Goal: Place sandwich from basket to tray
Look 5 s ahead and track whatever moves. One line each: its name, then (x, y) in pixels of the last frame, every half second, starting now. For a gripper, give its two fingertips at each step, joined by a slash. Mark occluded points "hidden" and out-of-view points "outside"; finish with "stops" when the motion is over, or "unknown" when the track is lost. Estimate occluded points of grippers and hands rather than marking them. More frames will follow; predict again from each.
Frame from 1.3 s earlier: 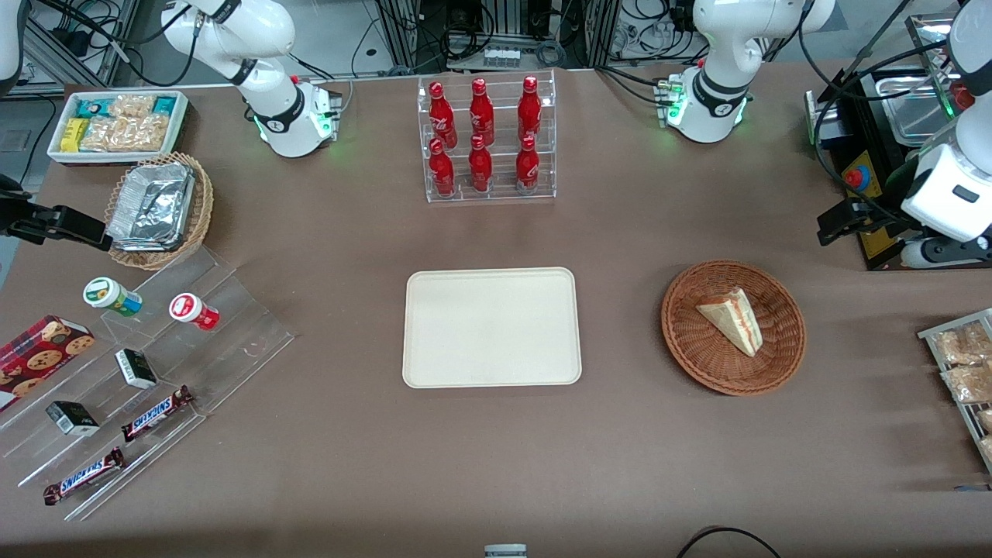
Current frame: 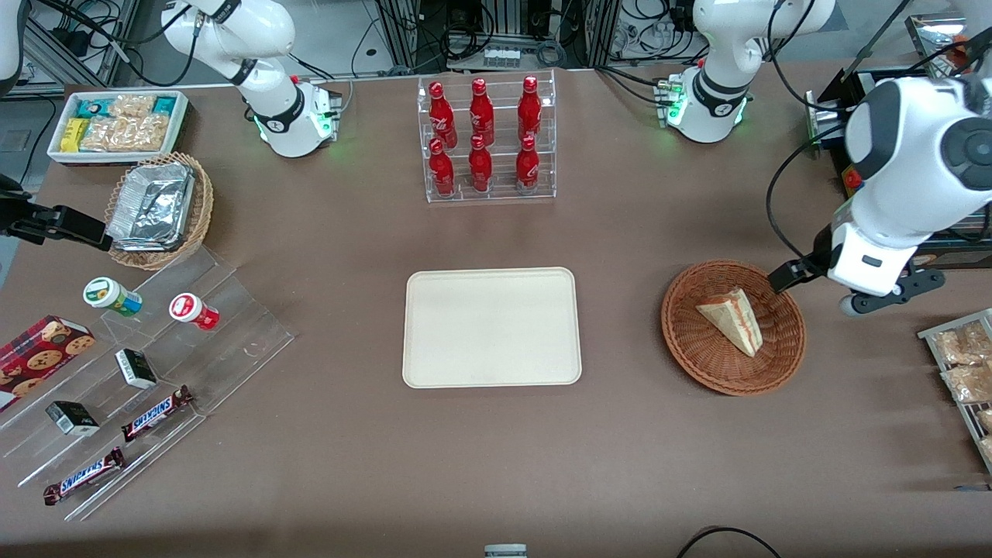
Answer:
wrapped triangular sandwich: (733, 319) (733, 319) (733, 319) (733, 319) (735, 320) (740, 321) (714, 322) (640, 322) (565, 322) (546, 320) (530, 318)
gripper: (777, 289)/(825, 270) (752, 297)/(793, 275) (739, 305)/(774, 281) (721, 318)/(754, 294) (713, 316)/(743, 294) (725, 307)/(736, 300) (738, 301)/(745, 299) (646, 293)/(654, 293) (565, 294)/(573, 294) (546, 306)/(553, 306) (528, 294)/(535, 295)

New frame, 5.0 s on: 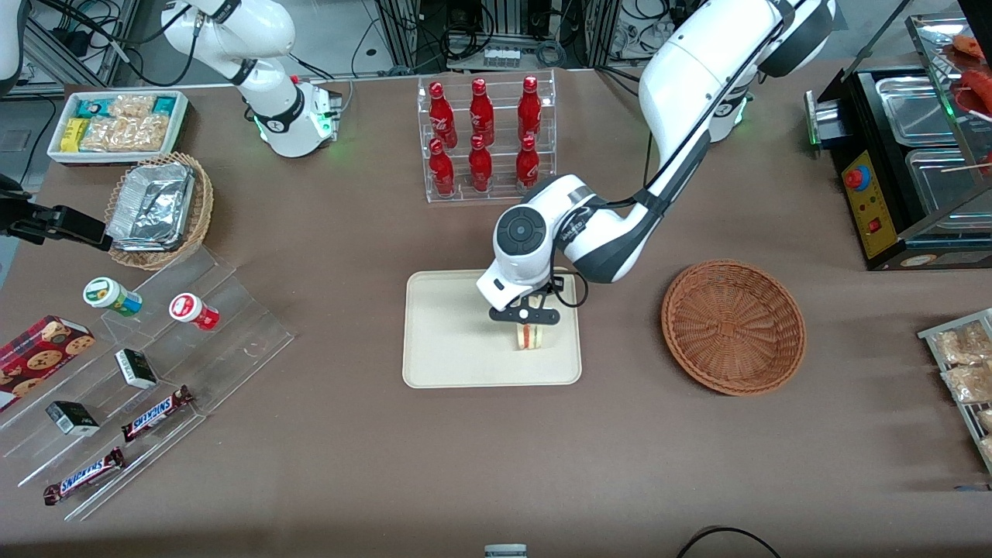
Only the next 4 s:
gripper: (528, 295)/(535, 295) (524, 299)/(530, 299) (516, 299)/(537, 300) (503, 301)/(545, 302) (514, 298)/(558, 294) (579, 321)/(626, 307) (685, 343)/(736, 329) (760, 304)/(818, 295) (818, 252)/(881, 247)

